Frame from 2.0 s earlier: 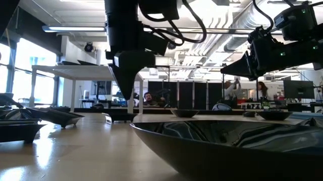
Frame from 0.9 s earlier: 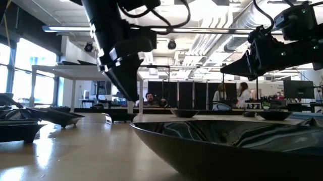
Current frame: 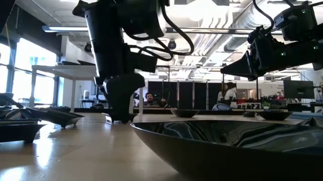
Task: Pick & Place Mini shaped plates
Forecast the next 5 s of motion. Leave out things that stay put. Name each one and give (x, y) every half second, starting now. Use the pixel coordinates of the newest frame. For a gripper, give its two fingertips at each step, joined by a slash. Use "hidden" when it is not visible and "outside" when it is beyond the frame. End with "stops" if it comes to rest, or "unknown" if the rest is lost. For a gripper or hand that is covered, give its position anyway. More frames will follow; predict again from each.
black mini square dish: (120, 118) (120, 118) (122, 109) (122, 85) (122, 61) (121, 50) (117, 61) (116, 64) stops
robot's left gripper: (122, 118)/(125, 123) (121, 119)/(122, 121) (123, 106)/(123, 106) (133, 68)/(133, 68) (127, 39)/(127, 39) (116, 54)/(116, 54) (115, 63)/(115, 63) stops

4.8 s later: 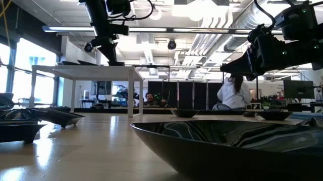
black mini square dish: (65, 119) (65, 119) (65, 119) (65, 119) (65, 119) (65, 119) (65, 119) (65, 119) (59, 117) (77, 116) (96, 115)
black mini teardrop dish: (47, 115) (47, 115) (47, 115) (47, 115) (47, 115) (47, 115) (47, 115) (47, 115) (40, 113) (38, 114) (35, 115)
robot's left gripper: (115, 64)/(115, 65) (115, 61)/(114, 62) (112, 63)/(112, 63) (114, 63)/(114, 63) (124, 55)/(124, 55) (105, 49)/(105, 49) (81, 89)/(77, 86) (66, 115)/(61, 114) (63, 112)/(62, 112) (98, 104)/(98, 105) (107, 104)/(106, 105)

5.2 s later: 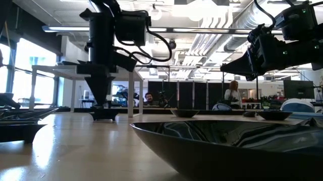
black mini square dish: (104, 114) (104, 114) (104, 114) (104, 114) (104, 114) (104, 114) (106, 108) (122, 51) (121, 55) (119, 58) (118, 61)
robot's left gripper: (102, 103)/(101, 104) (114, 91)/(113, 92) (101, 105)/(99, 110) (108, 110)/(107, 113) (107, 115)/(106, 118) (107, 117)/(106, 119) (107, 106)/(107, 106) (124, 49)/(124, 49) (123, 41)/(123, 41) (123, 51)/(123, 51) (119, 60)/(119, 60)

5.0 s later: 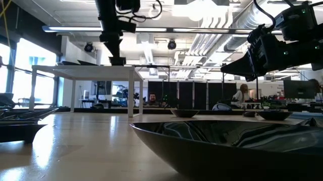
robot's left gripper: (119, 60)/(119, 60) (120, 59)/(120, 59) (119, 60)/(119, 60) (117, 63)/(117, 63) (116, 63)/(116, 64) (121, 55)/(120, 57) (117, 58)/(117, 58) (109, 47)/(109, 47) (90, 45)/(90, 45) (72, 88)/(66, 87) (59, 108)/(46, 107)

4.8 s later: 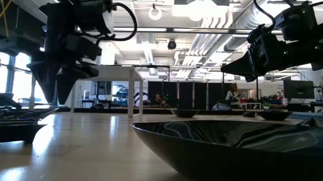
black mini teardrop dish: (34, 115) (34, 115) (34, 115) (32, 116) (37, 116) (41, 116) (41, 116) (41, 116) (56, 116) (75, 113) (69, 107)
robot's left gripper: (61, 104)/(50, 102) (64, 109)/(51, 108) (55, 112)/(41, 110) (53, 113)/(48, 112) (55, 112)/(54, 112) (69, 105)/(69, 104) (68, 105)/(55, 104) (58, 118)/(53, 117) (70, 118)/(70, 118) (86, 110)/(86, 110) (72, 104)/(72, 104)

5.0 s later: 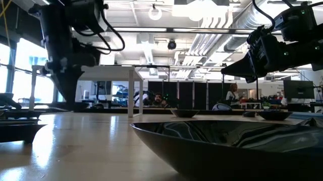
black mini teardrop dish: (69, 107) (68, 113) (70, 115) (71, 116) (71, 116) (71, 116) (72, 116) (74, 107) (78, 87) (82, 66) (86, 61)
robot's left gripper: (72, 104)/(72, 104) (69, 111)/(70, 111) (69, 102)/(72, 102) (86, 86)/(88, 85) (76, 95)/(77, 95) (82, 107)/(85, 107) (81, 113)/(84, 113) (79, 115)/(81, 115) (87, 112)/(87, 112) (91, 67)/(92, 67) (91, 49)/(91, 49)
robot's right gripper: (221, 72)/(221, 72) (221, 73)/(221, 73) (221, 72)/(221, 72) (220, 65)/(220, 65) stops

